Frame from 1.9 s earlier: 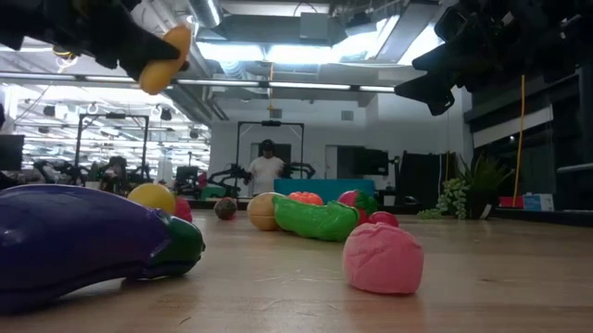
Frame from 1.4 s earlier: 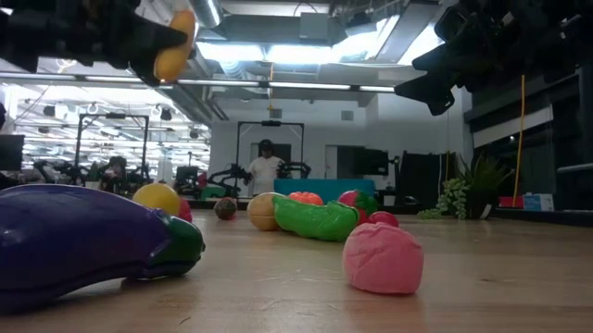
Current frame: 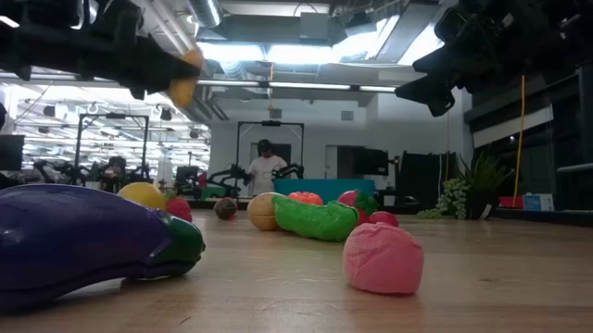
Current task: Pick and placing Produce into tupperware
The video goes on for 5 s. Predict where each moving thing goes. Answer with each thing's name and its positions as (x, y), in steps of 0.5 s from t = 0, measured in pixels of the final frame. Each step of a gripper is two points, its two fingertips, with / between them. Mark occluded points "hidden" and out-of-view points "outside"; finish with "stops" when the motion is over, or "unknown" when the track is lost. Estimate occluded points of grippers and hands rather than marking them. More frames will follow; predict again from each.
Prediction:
yellow-orange oblong toy vegetable: (186, 78) (189, 73) (221, 83) (284, 135) (311, 140) (313, 154) (314, 167) (314, 176) (313, 186) hidden hidden
yellow toy lemon: (142, 203) (148, 204) (157, 204) (146, 203) (143, 203) (143, 203) (145, 204) (150, 204) (154, 204) (155, 204) (146, 203)
robot's left gripper: (198, 79)/(200, 74) (204, 77)/(199, 69) (240, 87)/(235, 79) (295, 138)/(294, 135) (320, 143)/(319, 142) (322, 161)/(321, 161) (321, 173)/(321, 173) (320, 187)/(320, 186) (319, 192)/(319, 192) (314, 194)/(314, 194) (321, 165)/(321, 164)
robot's right gripper: (413, 69)/(395, 93) (414, 68)/(396, 93) (415, 69)/(396, 94) (418, 78)/(398, 102) stops

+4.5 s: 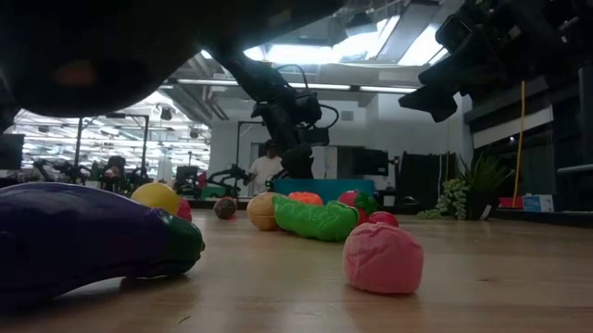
robot's left gripper: (314, 194)/(314, 194) (321, 165)/(321, 164) (344, 126)/(342, 113) (381, 42)/(376, 27) outside outside outside (207, 4)/outside (165, 19)/outside (148, 48)/(116, 29) (163, 72)/(143, 61)
robot's right gripper: (419, 81)/(399, 103) (419, 81)/(399, 103) (420, 83)/(400, 106) (426, 90)/(405, 113) (434, 86)/(410, 111) (459, 68)/(426, 101) (456, 53)/(422, 89) (432, 75)/(405, 106) (403, 73)/(378, 100) (380, 64)/(359, 91) (363, 111)/(354, 127)

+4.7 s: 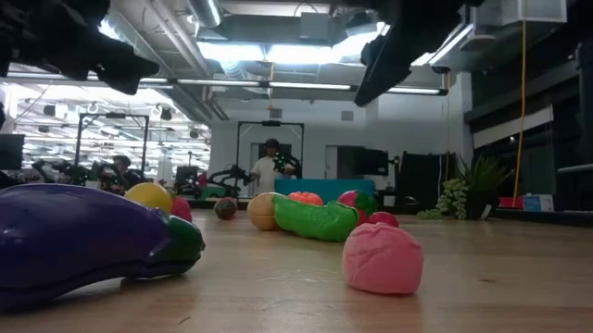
red toy radish with green leaves: (357, 208) (357, 208) (357, 208) (357, 209) (357, 211) (356, 211) (356, 211) (357, 200) (362, 146) (368, 93) (384, 80)
small round red toy fruit: (383, 225) (383, 225) (383, 225) (383, 225) (383, 225) (391, 225) (401, 226) (410, 227) stops
robot's left gripper: (156, 69)/(132, 55) (169, 77)/(152, 68) (172, 89)/(154, 82) (170, 102)/(153, 94) stops
robot's right gripper: (376, 84)/(360, 105) (364, 113)/(359, 130) (362, 144)/(358, 155) (358, 198)/(355, 197) (349, 215)/(348, 212) (352, 228)/(351, 222) (344, 235)/(344, 229) (351, 235)/(351, 230) (343, 194)/(343, 194) (349, 103)/(351, 106) (373, 91)/(378, 93)

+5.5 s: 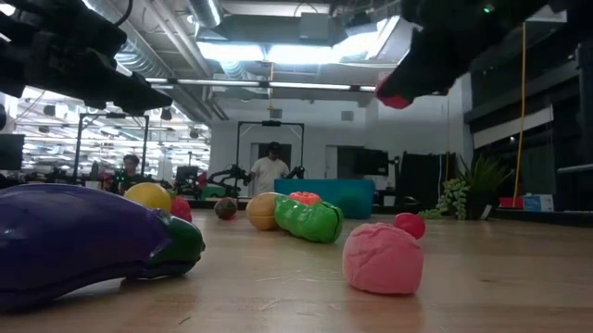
red toy radish with green leaves: (397, 90) (419, 80) (430, 80) (428, 86) (421, 96) (417, 110) (393, 130) (344, 146) (319, 155) hidden hidden
robot's right gripper: (380, 95)/(383, 102) (408, 68)/(399, 80) (422, 73)/(407, 85) (424, 71)/(408, 84) (401, 94)/(399, 102) (400, 116)/(408, 122) (370, 130)/(380, 133) (320, 151)/(326, 152) (305, 157)/(307, 163) (296, 180)/(298, 187) (297, 185)/(299, 192)

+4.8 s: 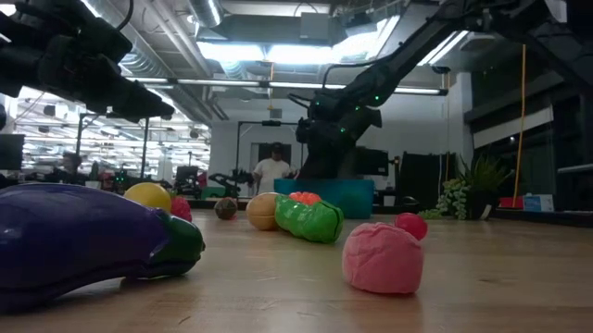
robot's left gripper: (172, 112)/(159, 104) (172, 112)/(160, 104) (172, 112)/(160, 104) (172, 112)/(160, 104) (175, 114)/(165, 107) (176, 104)/(165, 94) (170, 105)/(154, 93) (178, 107)/(163, 99) (192, 102)/(177, 100) (193, 86)/(168, 85) (159, 126)/(113, 131)
robot's right gripper: (297, 182)/(299, 189) (296, 186)/(298, 193) (293, 183)/(298, 194) (300, 142)/(304, 154) (348, 86)/(348, 100) (408, 15)/(389, 40) (437, 40)/(409, 65) (436, 35)/(409, 60) (437, 37)/(409, 62) (439, 49)/(411, 72) (438, 48)/(411, 73)

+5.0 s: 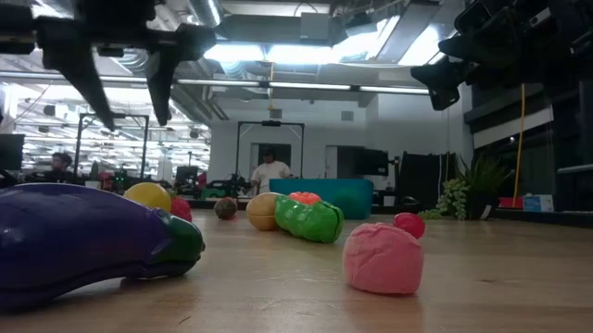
red toy strawberry: (175, 210) (175, 210) (175, 210) (175, 210) (175, 210) (175, 210) (177, 209) (178, 208) (192, 210) stops
robot's left gripper: (159, 126)/(113, 131) (158, 163)/(110, 169) (173, 166)/(125, 171) (168, 168)/(119, 172) (161, 183)/(113, 185) (159, 208)/(112, 209) (165, 210)/(121, 209) (157, 226)/(113, 225) (159, 225)/(116, 226) (150, 224)/(114, 227) (151, 224)/(116, 228)

